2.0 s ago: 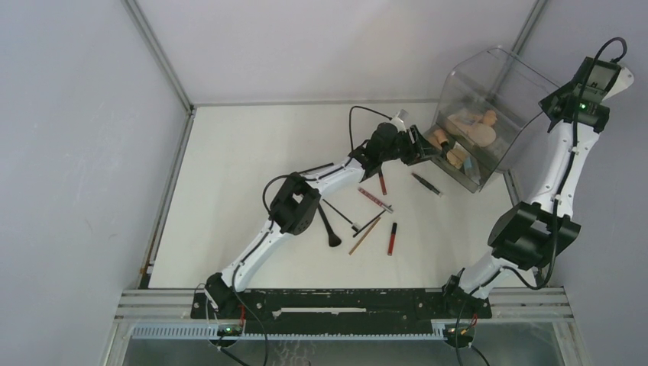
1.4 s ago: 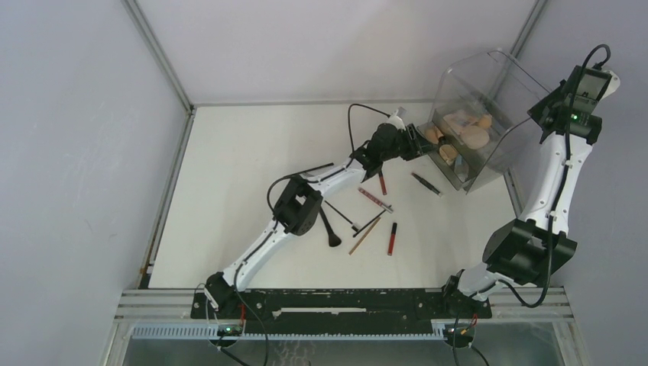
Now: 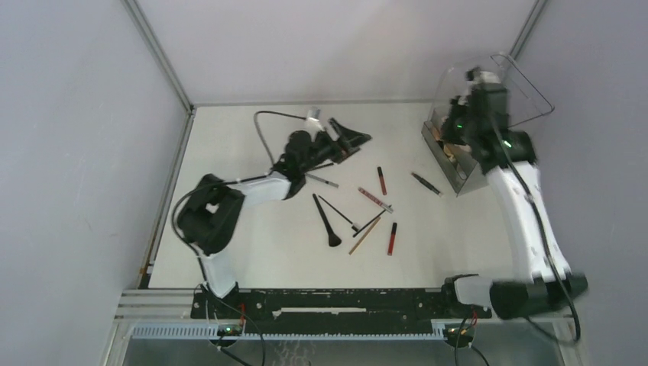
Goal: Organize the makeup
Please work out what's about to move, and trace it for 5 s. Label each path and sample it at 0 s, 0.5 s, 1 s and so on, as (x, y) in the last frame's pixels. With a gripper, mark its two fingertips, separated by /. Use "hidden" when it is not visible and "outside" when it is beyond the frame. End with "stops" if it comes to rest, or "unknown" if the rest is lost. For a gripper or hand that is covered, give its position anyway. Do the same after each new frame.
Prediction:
clear drawer with beige cosmetics: (459, 150) (465, 144) stops
robot's left gripper: (360, 146)/(370, 136) (311, 166)/(326, 156) (304, 183)/(323, 175) (303, 186)/(323, 179) (303, 185)/(322, 179) (303, 186)/(322, 180) (303, 186)/(322, 180) (300, 190)/(320, 184) (297, 194)/(316, 188) stops
robot's right gripper: (442, 128)/(442, 128) (419, 156)/(419, 156) (446, 149)/(446, 149) (445, 150)/(448, 150) (439, 153)/(445, 152) (443, 155)/(446, 154) (446, 155)/(446, 155) (438, 160)/(438, 160) (429, 165)/(436, 162) (438, 161)/(445, 156) (438, 159)/(444, 153)

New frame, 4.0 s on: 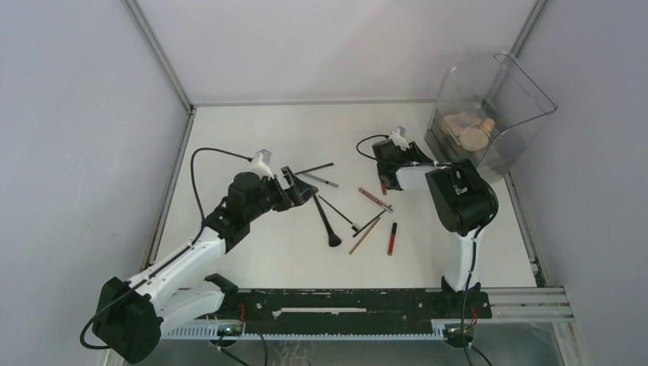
smoky clear drawer: (463, 152) (463, 152) (463, 152) (462, 152) (459, 153) (448, 158) (443, 161) (443, 161) (442, 161) (436, 164) (431, 166)
black mascara tube: hidden hidden hidden hidden hidden hidden hidden hidden (421, 192) (415, 195) (410, 200)
robot's right gripper: (429, 165)/(435, 162) (438, 161)/(446, 157) (438, 159)/(444, 153) (445, 155)/(447, 152) (441, 156)/(441, 156) (427, 163)/(427, 163) (414, 176)/(414, 176) (411, 173)/(418, 169) (412, 175)/(433, 169) (408, 179)/(428, 173) (400, 182)/(420, 176)

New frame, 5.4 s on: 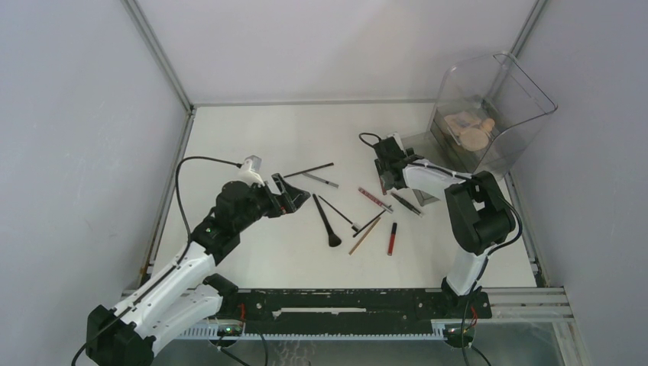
red lip gloss with black cap: (392, 239) (392, 239) (392, 239) (394, 237) (393, 228) hidden (417, 182) hidden hidden hidden (414, 182)
black mascara tube: (407, 204) (405, 206) hidden hidden hidden (405, 206) (408, 203) (406, 205) (399, 209) (394, 210) hidden
robot's left gripper: (288, 197)/(308, 193) (285, 199)/(304, 194) (271, 215)/(291, 211) (270, 222)/(291, 217) (268, 225)/(289, 220) (268, 226)/(289, 221) (264, 226)/(286, 221) (264, 227)/(285, 221) stops
robot's right gripper: (393, 183)/(413, 177) (388, 170)/(412, 165) (385, 226)/(406, 228) (392, 241)/(397, 242) (393, 231)/(393, 231) (421, 182)/(421, 182) (410, 175)/(424, 174) (398, 198)/(407, 196) (397, 204)/(403, 203) (398, 180)/(398, 180) (415, 155)/(433, 152)

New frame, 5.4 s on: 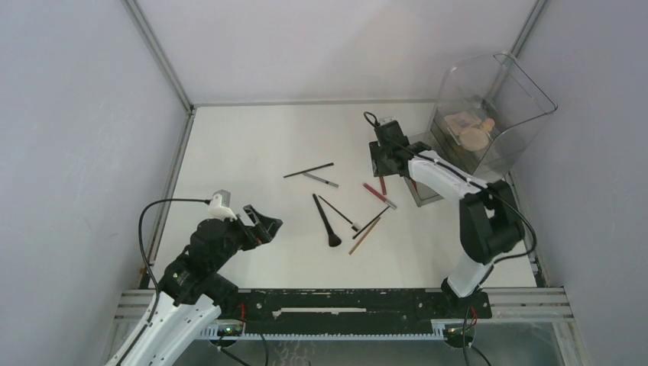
dark red lip gloss with black cap: (382, 180) (385, 180) (383, 179) hidden hidden hidden hidden (413, 169) stops
pink lip gloss with silver cap: (380, 195) (382, 193) (381, 194) (381, 194) (381, 194) (383, 192) (395, 181) (429, 173) (433, 175) (433, 176) (425, 176)
thin eyebrow comb brush: (339, 213) (339, 213) (339, 213) (339, 213) (339, 213) (339, 213) (339, 213) (339, 213) (339, 213) (338, 213) (341, 200)
robot's right gripper: (379, 170)/(392, 168) (381, 182)/(387, 181) (385, 174)/(387, 174) (419, 156)/(432, 155) (377, 174)/(389, 170) (377, 196)/(382, 194) (391, 178)/(393, 178) (419, 160)/(435, 158) (347, 196)/(359, 191) (339, 215)/(344, 213) (339, 207)/(339, 207)

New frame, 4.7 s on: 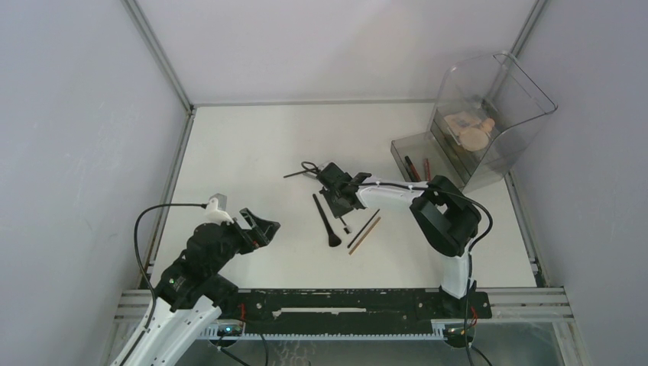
thin eyebrow comb brush: (336, 212) (345, 191) (421, 170) hidden (435, 175) stops
large black powder brush: (327, 221) (327, 221) (327, 221) (327, 221) (327, 221) (331, 217) (388, 171) (429, 173) stops
robot's right gripper: (338, 212)/(338, 212) (349, 190)/(349, 190) (423, 160)/(424, 160) (372, 173)/(382, 169) (325, 224)/(338, 218) (327, 222)/(327, 222) (388, 168)/(388, 168) (423, 153)/(440, 152) (370, 201)/(384, 202) (371, 219)/(382, 223) (371, 226)/(380, 229)

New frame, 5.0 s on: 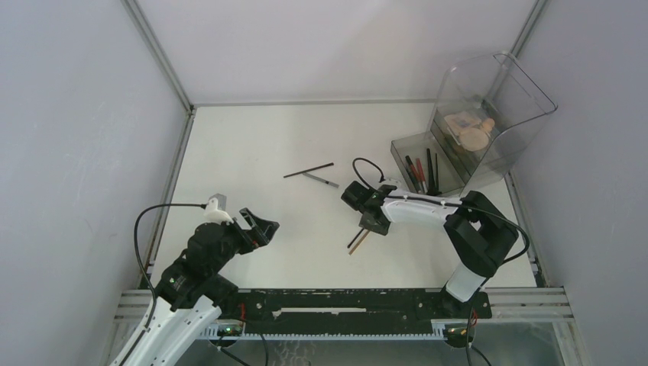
tan makeup pencil: (364, 236) (379, 232) (393, 228) (420, 175) (430, 175) (433, 175) (433, 175) (433, 175) hidden (433, 175) hidden
thin black makeup brush: (363, 228) (363, 228) (363, 228) (363, 228) (363, 228) (364, 228) (365, 227) (366, 225) hidden (427, 177) hidden
robot's right gripper: (371, 226)/(380, 229) (375, 227)/(377, 228) (397, 220)/(397, 220) (425, 151)/(425, 151) (411, 155)/(426, 156) (367, 210)/(381, 213) (367, 218)/(373, 220) (371, 204)/(371, 204) (437, 143)/(437, 143) (404, 147)/(413, 147) (332, 185)/(347, 180)

